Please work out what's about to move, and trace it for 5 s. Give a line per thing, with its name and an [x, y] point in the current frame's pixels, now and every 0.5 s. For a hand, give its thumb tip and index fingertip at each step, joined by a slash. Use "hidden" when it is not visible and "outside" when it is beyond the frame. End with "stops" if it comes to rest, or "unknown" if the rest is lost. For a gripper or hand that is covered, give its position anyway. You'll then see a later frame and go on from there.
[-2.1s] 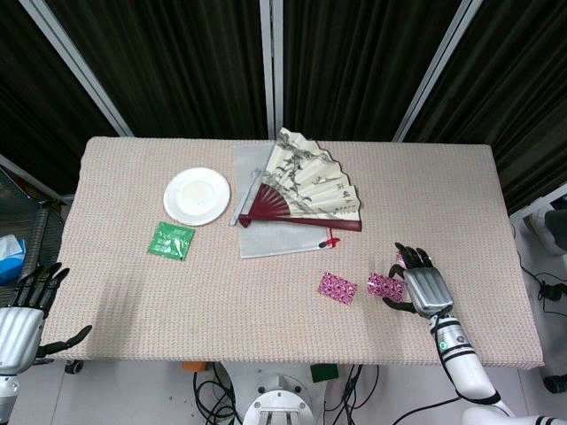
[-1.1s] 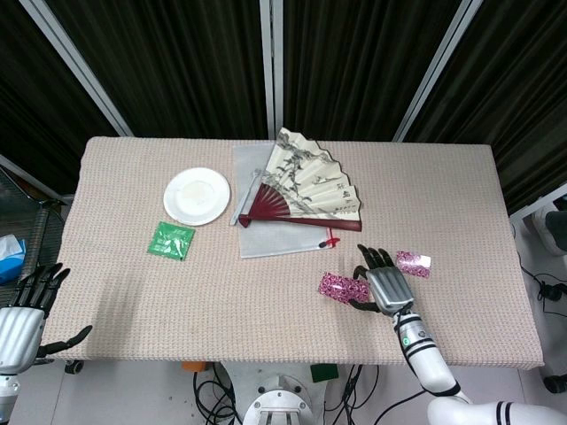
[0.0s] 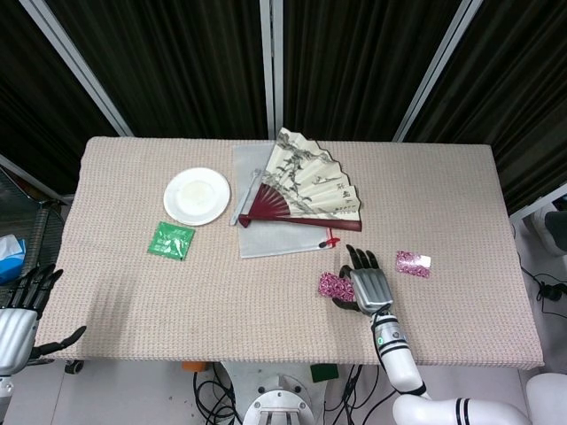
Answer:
pink patterned playing card: [413, 264] [413, 264] [413, 264] [413, 264] [413, 264] [413, 264] [413, 263] [413, 263] [402, 265] [369, 275] [341, 286]
right robot hand: [333, 298]/[341, 275] [338, 301]/[343, 274] [360, 295]/[366, 264] [414, 279]/[427, 248] [414, 278]/[425, 250] [411, 275]/[423, 250] [409, 275]/[419, 251] [408, 274]/[418, 253] [398, 276]/[407, 256] [367, 286]/[374, 264] [340, 299]/[344, 276]

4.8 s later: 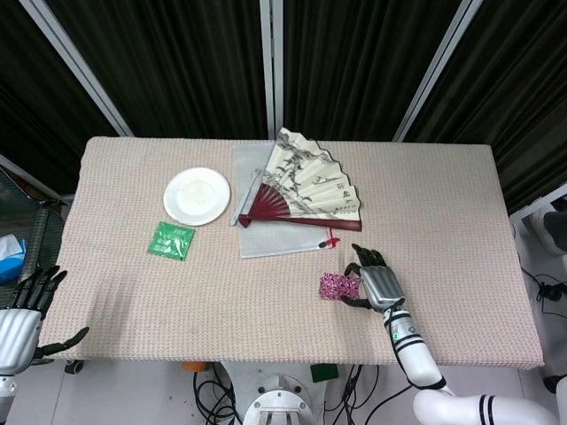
right robot hand: [341, 297]/[346, 274] [338, 300]/[343, 277] [338, 302]/[340, 272] [336, 303]/[338, 271] [331, 300]/[333, 273] [330, 299]/[332, 274] [331, 302]/[332, 274] [344, 305]/[344, 275] [343, 304]/[346, 274] [342, 303]/[345, 278] [346, 306]/[346, 261]

